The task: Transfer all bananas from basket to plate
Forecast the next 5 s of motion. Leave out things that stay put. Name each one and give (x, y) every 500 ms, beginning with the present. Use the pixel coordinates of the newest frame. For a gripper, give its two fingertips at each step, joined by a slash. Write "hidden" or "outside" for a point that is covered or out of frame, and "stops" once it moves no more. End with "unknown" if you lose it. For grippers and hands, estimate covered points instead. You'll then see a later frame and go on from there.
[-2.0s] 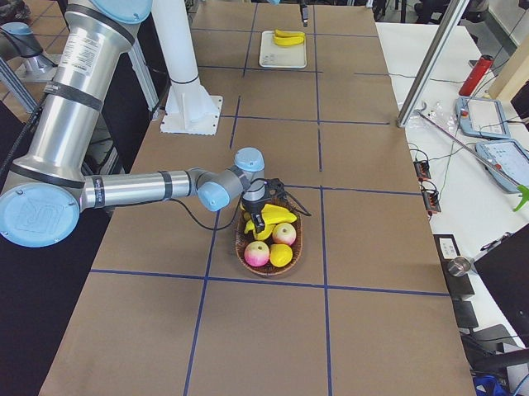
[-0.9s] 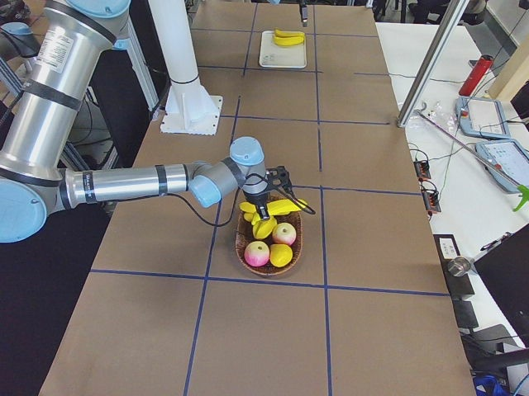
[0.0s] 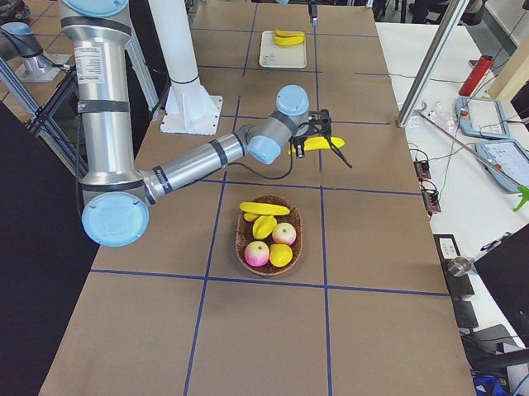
curved yellow banana: (318, 144) (315, 120) (311, 97) (307, 76) (306, 73) (306, 71) (305, 70) (305, 69) (305, 66) (308, 60) (312, 54)
robot's left gripper: (312, 23)/(314, 26) (316, 34)/(319, 35) (315, 46)/(321, 44) (313, 55)/(322, 52) (307, 64)/(318, 60) (305, 70)/(317, 66) (304, 73)/(314, 70) (307, 75)/(312, 73) (307, 74)/(311, 73) (307, 74)/(312, 72) (315, 67)/(320, 67)
robot's right gripper: (299, 145)/(300, 154) (298, 105)/(299, 113) (291, 85)/(292, 94) (289, 75)/(289, 83) (288, 71)/(288, 79) (287, 69)/(288, 78) (286, 67)/(287, 75) (286, 67)/(287, 75) (287, 62)/(288, 79) (287, 60)/(288, 81) (292, 64)/(292, 85)

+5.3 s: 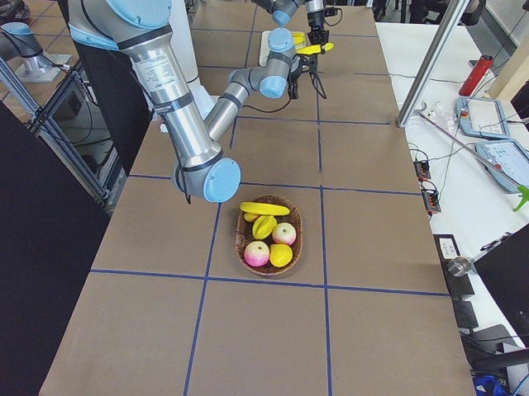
curved yellow banana: (314, 49) (301, 44) (293, 41) (291, 42) stops
robot's left gripper: (318, 55)/(323, 55) (308, 47)/(312, 48) (296, 44)/(300, 46) (295, 43)/(299, 46) (295, 41)/(300, 46) (297, 31)/(304, 35) (300, 31)/(305, 34) stops
robot's right gripper: (297, 76)/(296, 96) (303, 90)/(302, 108) (305, 91)/(304, 110) (305, 91)/(304, 109) (305, 91)/(304, 109) (305, 97)/(304, 115) (288, 127)/(290, 144) (268, 160)/(270, 179) (262, 183)/(262, 204) (258, 191)/(256, 213) (259, 197)/(257, 218)

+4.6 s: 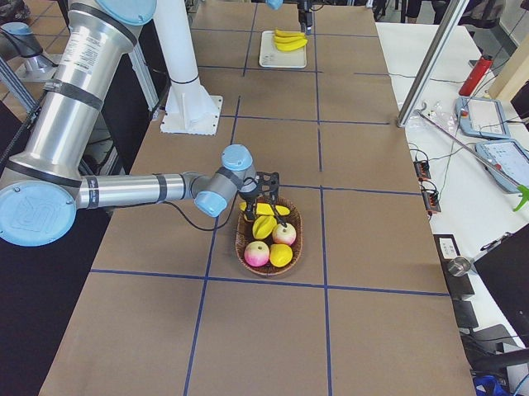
yellow banana: (264, 209) (264, 209) (265, 206) (269, 196) (273, 185) (298, 138) (310, 104) (306, 88) (301, 80) stops
robot's left gripper: (303, 32)/(308, 35) (303, 32)/(308, 35) (303, 32)/(308, 35) (303, 32)/(308, 35) (305, 33)/(310, 36) (308, 41)/(312, 42) (303, 52)/(307, 52) (303, 58)/(311, 58) (304, 68)/(314, 68) (302, 76)/(312, 77) (299, 82)/(308, 82)
robot's right gripper: (258, 193)/(256, 215) (259, 198)/(257, 218) (257, 204)/(257, 213) (257, 195)/(257, 204) (274, 172)/(274, 181) (296, 130)/(296, 139) (300, 95)/(299, 104) (295, 81)/(295, 90) (289, 75)/(289, 84) stops

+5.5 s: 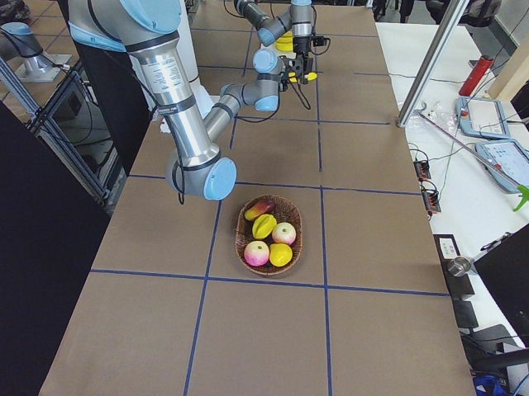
yellow banana: (299, 78) (302, 75) (305, 72) (307, 69) (299, 60) (292, 52) stops
robot's left gripper: (299, 83)/(306, 84) (301, 83)/(304, 83) (302, 82)/(305, 83) (312, 73)/(316, 73) (316, 56)/(320, 57) (299, 51)/(302, 52) (294, 50)/(298, 52) (296, 47)/(300, 50) (299, 34)/(308, 40) (306, 15)/(310, 21) outside/(305, 3)
robot's right gripper: (288, 73)/(288, 82) (288, 74)/(288, 83) (290, 65)/(289, 86) (299, 73)/(297, 93) (307, 96)/(305, 114) (315, 110)/(315, 129) (316, 112)/(316, 130) (316, 111)/(316, 130) (317, 112)/(316, 131) (322, 133)/(323, 152) (319, 180)/(326, 202)

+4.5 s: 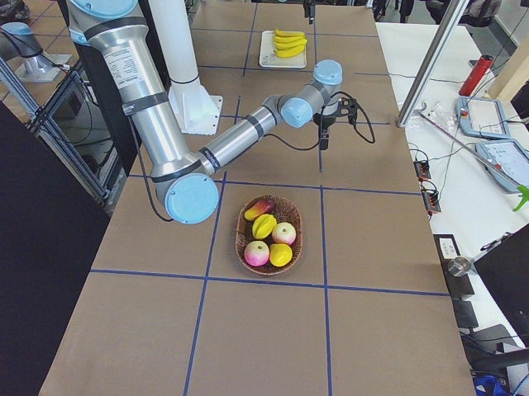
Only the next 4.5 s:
robot's left gripper: (306, 17)/(310, 23) outside/(305, 4) outside outside outside outside stops
robot's right gripper: (322, 130)/(323, 149) (320, 176)/(326, 198) (295, 231)/(305, 257) (266, 259)/(271, 288) (267, 259)/(270, 289) (273, 258)/(274, 287) stops

